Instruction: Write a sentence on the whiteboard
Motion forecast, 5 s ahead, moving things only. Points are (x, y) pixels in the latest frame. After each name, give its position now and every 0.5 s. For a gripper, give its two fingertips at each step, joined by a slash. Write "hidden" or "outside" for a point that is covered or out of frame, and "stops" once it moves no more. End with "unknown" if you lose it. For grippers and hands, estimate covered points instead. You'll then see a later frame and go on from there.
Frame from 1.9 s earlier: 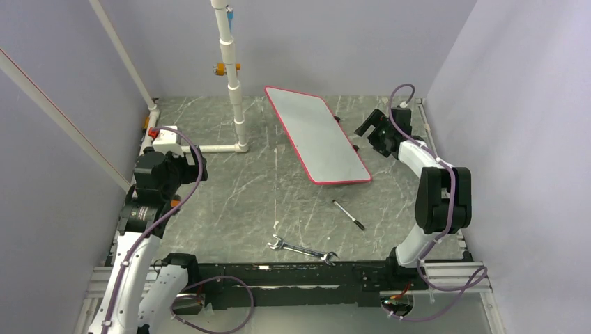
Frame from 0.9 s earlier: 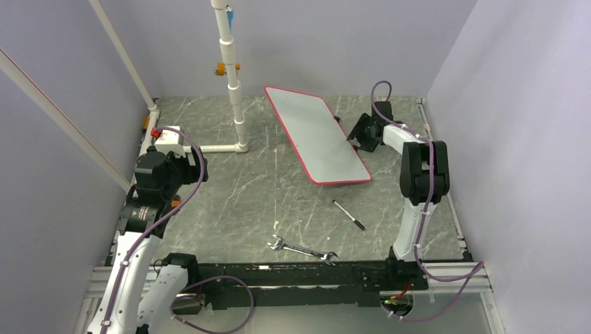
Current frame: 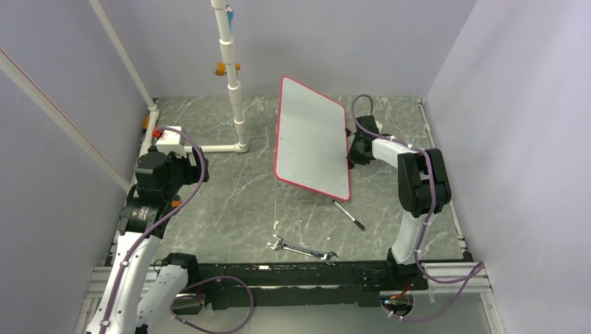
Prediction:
red-framed whiteboard: (312, 139) (303, 139) (296, 142) (295, 144) (295, 144) (295, 144) (295, 144) (295, 144) (296, 147) (297, 153) (298, 160)
robot's left gripper: (180, 159)/(206, 160) (180, 159)/(206, 160) (179, 159)/(206, 160) (180, 159)/(208, 160) (197, 167)/(220, 164) (216, 178)/(234, 173) (232, 165)/(245, 164) (243, 164)/(252, 165) (246, 163)/(252, 164) (247, 165)/(250, 165) (247, 173)/(253, 175)
robot's right gripper: (349, 160)/(354, 162) (332, 178)/(337, 179) (309, 188)/(314, 188) (314, 178)/(330, 177) (355, 121)/(369, 129) (358, 120)/(367, 130) (350, 113)/(354, 123) (357, 113)/(358, 122) (345, 120)/(345, 124) (349, 132)/(349, 134) (349, 143)/(351, 147)

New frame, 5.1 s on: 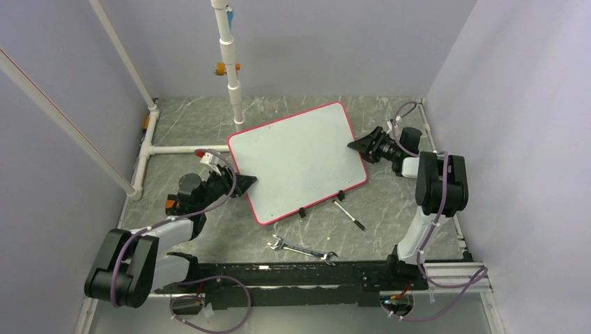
white marker pen: (348, 215) (348, 215) (348, 215) (348, 215) (348, 215) (338, 221) (334, 225) (334, 228) (328, 210) (308, 164) (300, 143)
black marker cap: (359, 225) (359, 225) (359, 225) (359, 225) (358, 225) (345, 232) (338, 237) (337, 241) (327, 227) (300, 182) (288, 161)
robot's left gripper: (249, 175)/(256, 177) (243, 176)/(258, 181) (234, 173)/(253, 178) (209, 165)/(233, 168) (187, 185)/(216, 188) (187, 187)/(216, 191) (187, 187)/(215, 192) (188, 187)/(217, 192) (200, 185)/(226, 191) (235, 160)/(250, 169) (261, 152)/(270, 163)
robot's right gripper: (348, 145)/(352, 151) (352, 146)/(365, 156) (359, 153)/(380, 162) (338, 197)/(359, 202) (334, 210)/(350, 212) (330, 211)/(337, 211) (327, 214)/(330, 213) (333, 222)/(334, 222) (328, 198)/(329, 198) (311, 150)/(312, 150) (307, 131)/(307, 132)

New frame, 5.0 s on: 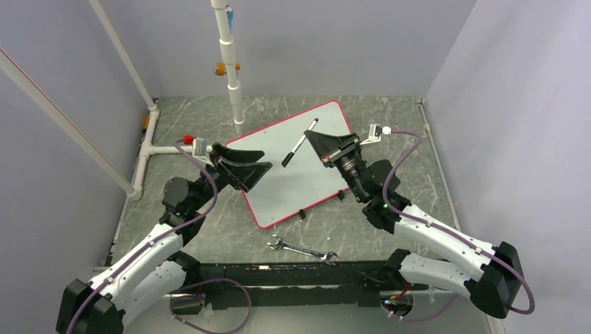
white marker pen: (300, 142) (301, 138) (303, 137) (303, 137) (305, 137) (305, 136) (298, 135) (292, 142) (290, 156) (297, 162) (297, 163)
black marker cap: (287, 160) (287, 154) (288, 152) (288, 152) (289, 150) (289, 149) (280, 148) (272, 152) (269, 164) (274, 167) (275, 168)
robot's left gripper: (262, 152)/(270, 162) (276, 152)/(284, 164) (284, 149)/(292, 159) (287, 147)/(293, 153) (291, 147)/(291, 147) (290, 146)/(291, 146) (282, 145)/(282, 146) (274, 151)/(274, 152) (270, 162)/(271, 163) (276, 164)/(276, 165) (277, 166)/(277, 167)
robot's right gripper: (307, 131)/(307, 131) (308, 128)/(309, 128) (310, 127)/(310, 128) (310, 127)/(310, 128) (312, 128)/(312, 128) (311, 131)/(313, 133) (313, 132)/(318, 131) (310, 155)/(307, 143) (306, 164)/(301, 150) (298, 167)/(295, 158) (293, 166)/(291, 159)

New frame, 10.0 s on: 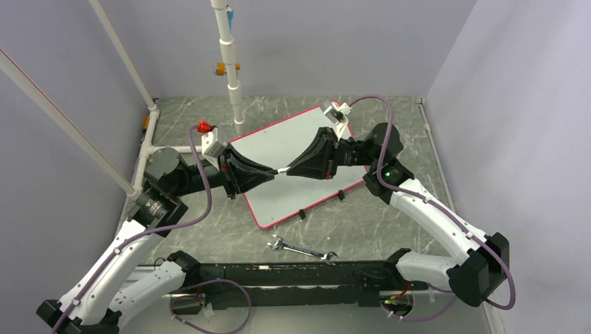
white marker pen: (295, 168) (301, 166) (304, 166) (306, 169) (306, 170) (306, 170) (307, 171) (308, 172) (310, 172) (312, 174) (312, 177)
black marker cap: (272, 172) hidden hidden hidden hidden hidden hidden hidden (209, 226) stops
robot's left gripper: (271, 170)/(272, 172) (256, 170)/(257, 172) (223, 190)/(225, 190) (212, 213)/(213, 213) (208, 218)/(210, 217) (212, 220)/(213, 219) (208, 220)/(213, 218) (202, 222)/(216, 214) (192, 185)/(222, 180) (197, 145)/(224, 147) (213, 135)/(227, 134)
robot's right gripper: (288, 169)/(287, 167) (299, 165)/(299, 163) (300, 166)/(300, 164) (301, 170)/(302, 168) (301, 170)/(302, 169) (301, 170)/(301, 169) (302, 172)/(303, 171) (303, 173)/(304, 172) (305, 173)/(306, 172) (307, 175)/(309, 173) (308, 178)/(309, 176)

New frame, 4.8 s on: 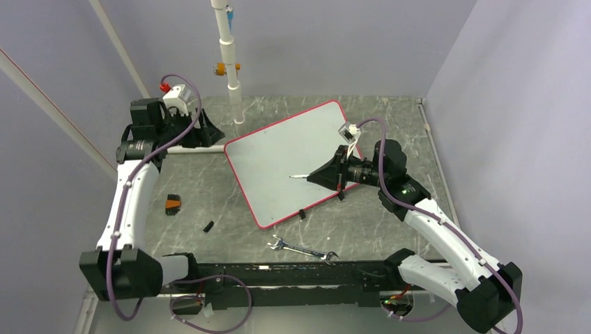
white marker pen: (313, 176) (312, 177) (312, 177) (312, 178) (313, 180) (313, 180) (314, 179) (311, 176) (305, 172) (298, 168) (288, 168)
robot's left gripper: (204, 133)/(223, 134) (220, 143)/(229, 141) (231, 145)/(236, 143) (236, 147)/(239, 146) (240, 148)/(241, 147) (244, 146)/(245, 146) (249, 148)/(250, 149) stops
robot's right gripper: (308, 177)/(309, 175) (307, 177)/(308, 176) (307, 177)/(308, 176) (308, 179)/(309, 177) (308, 180)/(309, 178) (309, 180)/(310, 179) (310, 180)/(311, 178) (310, 176)/(311, 175) (298, 173)/(299, 171) (294, 164)/(296, 162) (281, 168)/(283, 166)

